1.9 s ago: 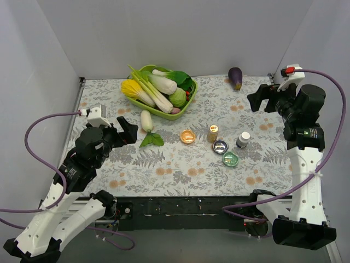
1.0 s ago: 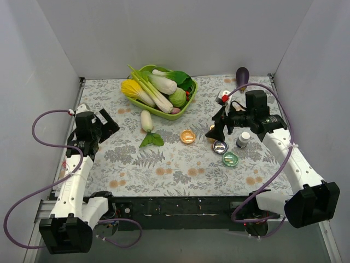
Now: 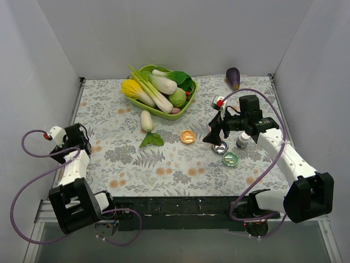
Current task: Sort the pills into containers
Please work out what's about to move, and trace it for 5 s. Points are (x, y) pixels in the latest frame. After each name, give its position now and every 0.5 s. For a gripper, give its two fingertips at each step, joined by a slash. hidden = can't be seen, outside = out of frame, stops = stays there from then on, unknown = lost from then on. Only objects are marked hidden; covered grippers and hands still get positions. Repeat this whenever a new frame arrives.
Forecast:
red pill box with clear lid: hidden hidden hidden hidden hidden (78, 162) (78, 162) (79, 163) (81, 162) (90, 160) (92, 160)
robot's left gripper: (64, 162)/(75, 145) (60, 164)/(72, 148) (62, 166)/(75, 152) (64, 164)/(81, 153) (64, 165)/(80, 155) (71, 157)/(85, 151) (86, 150)/(103, 145) (64, 160)/(82, 151) (72, 156)/(89, 148) (98, 145)/(114, 142) (81, 149)/(95, 135)
robot's right gripper: (203, 139)/(209, 125) (202, 139)/(208, 124) (204, 139)/(209, 125) (205, 142)/(210, 127) (207, 140)/(211, 125) (209, 139)/(214, 125) (211, 138)/(215, 124) (211, 138)/(216, 124) (215, 136)/(220, 123) (218, 135)/(223, 122) (218, 135)/(223, 123)

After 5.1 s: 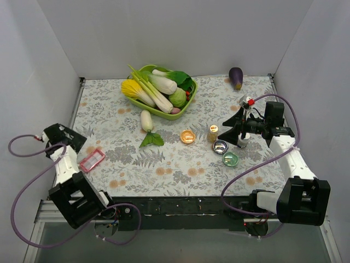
red pill box with clear lid: (92, 160) (97, 156) (111, 146) (113, 144) (113, 145) (121, 143) (131, 140) (168, 152) (181, 161) (183, 164) (182, 164)
robot's left gripper: (72, 159)/(83, 142) (80, 170)/(82, 154) (106, 158)/(108, 149) (105, 156)/(113, 139) (105, 155)/(119, 143) (109, 152)/(122, 147) (122, 149)/(135, 147) (155, 156)/(167, 162) (171, 161)/(182, 174) (161, 141)/(177, 154) (142, 132)/(161, 137)
robot's right gripper: (218, 136)/(223, 124) (217, 137)/(222, 126) (217, 138)/(222, 127) (217, 139)/(222, 127) (217, 139)/(222, 127) (217, 139)/(222, 127) (217, 140)/(222, 128) (217, 140)/(222, 129) (219, 153)/(221, 137) (215, 167)/(209, 148) (192, 171)/(184, 154)

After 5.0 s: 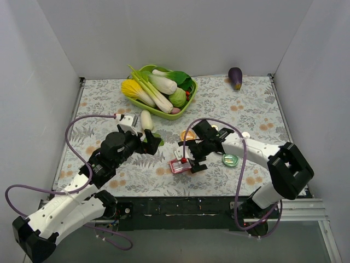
red pill box with clear lid: (182, 164) (182, 165) (181, 163) (179, 158) (180, 151) (182, 145) (181, 143) (180, 143) (180, 142) (178, 146) (177, 151)
robot's left gripper: (142, 134)/(160, 138) (141, 140)/(159, 143) (142, 144)/(159, 147) (158, 146)/(170, 155) (168, 141)/(175, 149) (168, 139)/(176, 145) (171, 138)/(177, 143) (172, 138)/(178, 141) (174, 140)/(174, 141) (167, 141)/(174, 147) (155, 145)/(169, 147)
robot's right gripper: (191, 171)/(183, 154) (189, 170)/(183, 154) (188, 170)/(184, 157) (187, 161)/(187, 151) (187, 154)/(185, 147) (186, 150)/(183, 144) (185, 149)/(182, 143) (184, 149)/(181, 144) (185, 152)/(182, 147) (185, 154)/(183, 148) (185, 164)/(186, 159)

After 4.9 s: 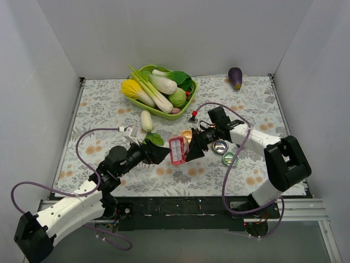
red pill box with clear lid: (178, 150) (172, 157) (170, 160) (170, 160) (172, 159) (174, 158) (175, 157) (172, 165) (172, 163) (171, 162) (171, 159)
robot's left gripper: (158, 146)/(170, 148) (152, 148)/(166, 149) (144, 157)/(158, 151) (128, 151)/(143, 142) (126, 153)/(140, 143) (126, 155)/(141, 145) (143, 165)/(155, 158) (156, 161)/(163, 157) (158, 161)/(164, 157) stops
robot's right gripper: (185, 160)/(185, 155) (189, 175)/(189, 175) (183, 170)/(185, 162) (162, 164)/(175, 151) (165, 165)/(179, 155) (172, 166)/(181, 156) (174, 165)/(180, 156) (174, 171)/(176, 166) (174, 168)/(176, 164) (173, 167)/(175, 163) (173, 163)/(175, 160)

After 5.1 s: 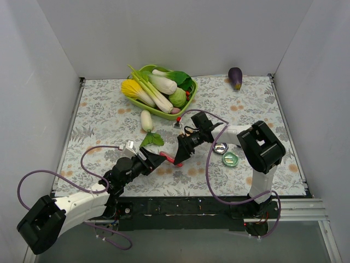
robot's left gripper: (160, 162)/(166, 156) (162, 164)/(168, 158) (164, 168)/(169, 163) (160, 171)/(165, 165) (157, 172)/(163, 166) (160, 165)/(166, 162) (160, 166)/(166, 162) (160, 166)/(166, 161) (163, 164)/(169, 158) (166, 162)/(172, 156) (168, 160)/(174, 154)
robot's right gripper: (173, 163)/(175, 160) (173, 164)/(175, 161) (175, 163)/(178, 161) (175, 164)/(178, 161) (176, 164)/(179, 161) (176, 165)/(179, 161) (176, 165)/(179, 161) (176, 164)/(179, 161) (176, 165)/(179, 161) (175, 164)/(179, 159) (177, 161)/(181, 154)

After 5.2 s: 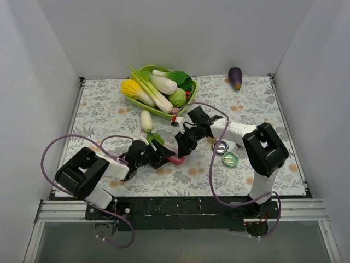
red pill box with clear lid: (173, 156) (173, 163) (179, 158) (183, 161) (185, 165) stops
amber pill bottle: (213, 134) (213, 134) (213, 134) hidden hidden (213, 134) (213, 134) (213, 134) (213, 134) (206, 123) (195, 142)
robot's left gripper: (168, 160)/(174, 153) (169, 159)/(175, 152) (158, 164)/(167, 156) (149, 162)/(162, 155) (150, 159)/(163, 154) (157, 162)/(168, 159) (149, 145)/(162, 145) (148, 146)/(161, 147) (157, 151)/(168, 156) (170, 146)/(179, 159) (183, 143)/(192, 160)
robot's right gripper: (178, 157)/(181, 152) (182, 150)/(182, 150) (186, 144)/(186, 143) (188, 151)/(189, 149) (188, 154)/(190, 145) (188, 154)/(192, 136) (210, 123)/(220, 112) (211, 133)/(219, 124) (212, 132)/(216, 127) (209, 123)/(212, 117) (201, 140)/(202, 135)

